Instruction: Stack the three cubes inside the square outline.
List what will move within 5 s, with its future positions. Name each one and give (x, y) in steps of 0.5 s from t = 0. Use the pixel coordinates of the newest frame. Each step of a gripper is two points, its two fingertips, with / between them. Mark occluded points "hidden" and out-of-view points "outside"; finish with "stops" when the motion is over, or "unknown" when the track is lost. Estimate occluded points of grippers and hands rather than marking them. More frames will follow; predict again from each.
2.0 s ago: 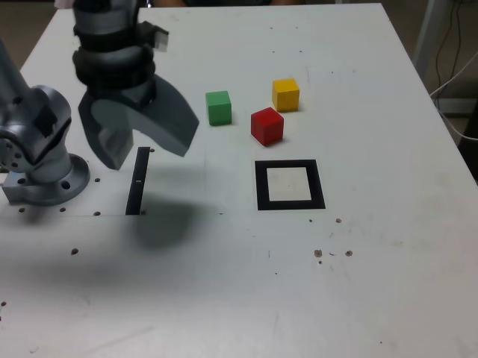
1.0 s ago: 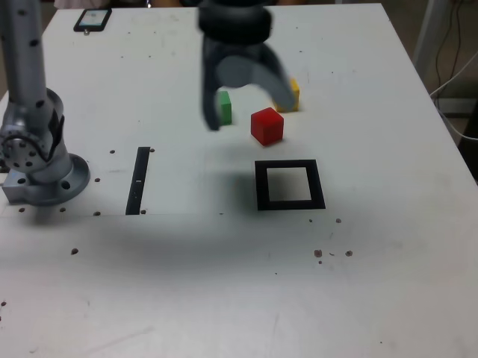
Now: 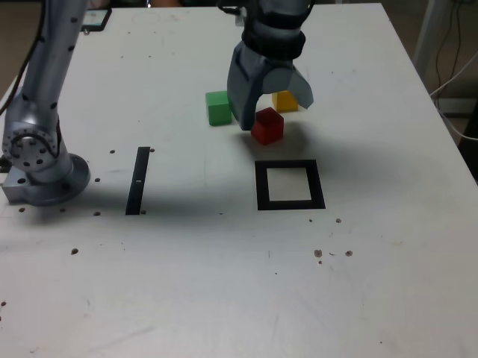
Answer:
red cube: (267, 126) (267, 126) (267, 126) (267, 129) (276, 139) (281, 153) (285, 167) (288, 178) stops
gripper: (296, 120)/(244, 120) (289, 132)/(247, 130) (273, 136)/(249, 135) (268, 141)/(254, 139) (280, 150)/(263, 149) (286, 181)/(269, 179) (302, 189)/(269, 183) (329, 192)/(266, 179) (317, 123)/(253, 119) (324, 72)/(267, 72) (311, 87)/(264, 83)

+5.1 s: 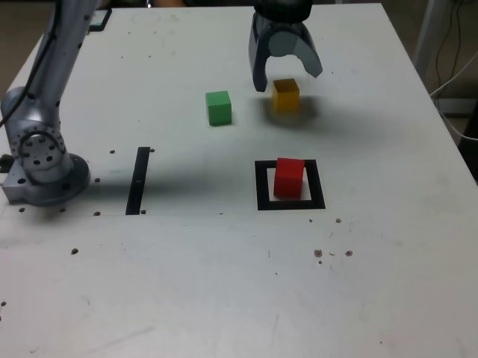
yellow cube: (285, 95) (286, 95) (291, 95) (289, 75) (279, 134) (282, 149) (287, 147) (288, 152) stops
gripper: (311, 88)/(266, 85) (296, 101)/(272, 99) (296, 99)/(282, 99) (295, 77)/(281, 77) (286, 133)/(267, 131) (288, 174)/(270, 171) (300, 155)/(280, 153) (296, 160)/(277, 158) (306, 164)/(279, 161) (337, 165)/(269, 157) (294, 108)/(223, 102)

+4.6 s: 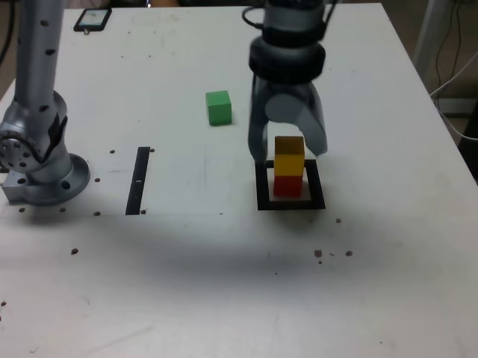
green cube: (219, 108) (219, 108) (219, 108) (219, 108) (220, 107) (220, 107) (228, 103) (252, 93) (265, 114) (276, 123) (288, 131)
gripper: (335, 160)/(266, 152) (288, 95)/(218, 90) (252, 84)/(193, 80) (250, 119)/(201, 114) (223, 120)/(206, 118) (213, 115)/(209, 115) (221, 98)/(217, 98) (248, 101)/(243, 101) (259, 123)/(254, 122) (275, 131)/(270, 130) (286, 140)/(277, 138)

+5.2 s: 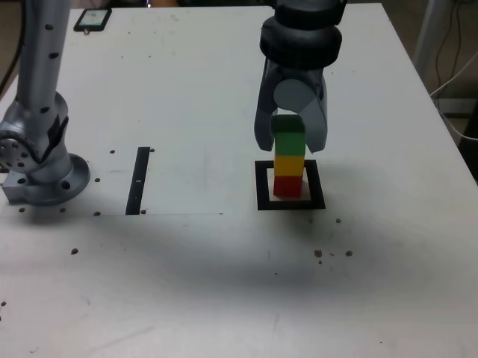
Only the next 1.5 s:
gripper: (306, 149)/(279, 145) (338, 151)/(266, 137) (322, 114)/(243, 107) (242, 114)/(169, 114)

